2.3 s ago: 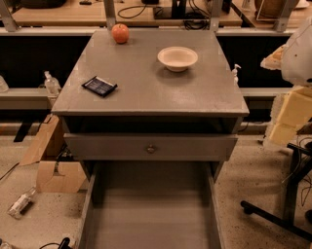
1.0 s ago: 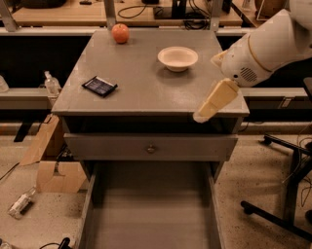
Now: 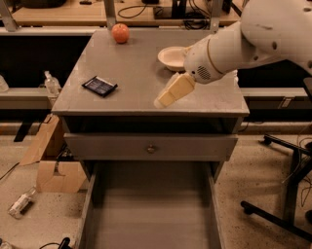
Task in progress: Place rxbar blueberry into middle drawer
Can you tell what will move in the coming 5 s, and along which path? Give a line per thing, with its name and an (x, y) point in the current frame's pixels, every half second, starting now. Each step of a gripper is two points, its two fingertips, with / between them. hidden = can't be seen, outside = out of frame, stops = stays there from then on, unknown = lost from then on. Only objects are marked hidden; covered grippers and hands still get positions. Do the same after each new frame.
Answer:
dark blue rxbar blueberry: (99, 87) (99, 87) (99, 87) (99, 87) (99, 87) (99, 87) (99, 87) (99, 87) (96, 89) (94, 90) (87, 83)
white robot gripper with yellow fingers: (157, 104)/(182, 52) (126, 103)/(152, 55) (101, 99)/(128, 56) (93, 99)/(119, 61) (91, 101)/(116, 67) (87, 102)/(111, 71) (85, 100)/(108, 72) (84, 98)/(104, 74) (85, 96)/(98, 79) (85, 94)/(93, 82) (78, 88)/(88, 73)

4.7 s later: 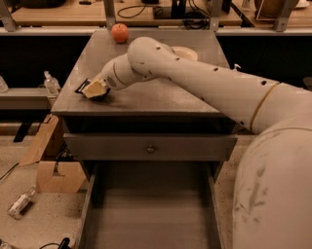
dark blue rxbar blueberry: (93, 89) (86, 81) (90, 92) (108, 111) (143, 135) (144, 143) (146, 152) (154, 179) (158, 194) (158, 198) (157, 199)
white robot gripper with yellow fingers: (84, 93)/(92, 81) (77, 86)/(86, 71) (80, 98)/(90, 81) (97, 119)/(108, 101) (133, 139)/(144, 124) (133, 147)/(144, 131) (135, 157)/(145, 141) (144, 184)/(153, 168) (150, 198)/(158, 183) (150, 202)/(157, 188) (149, 202)/(156, 189)

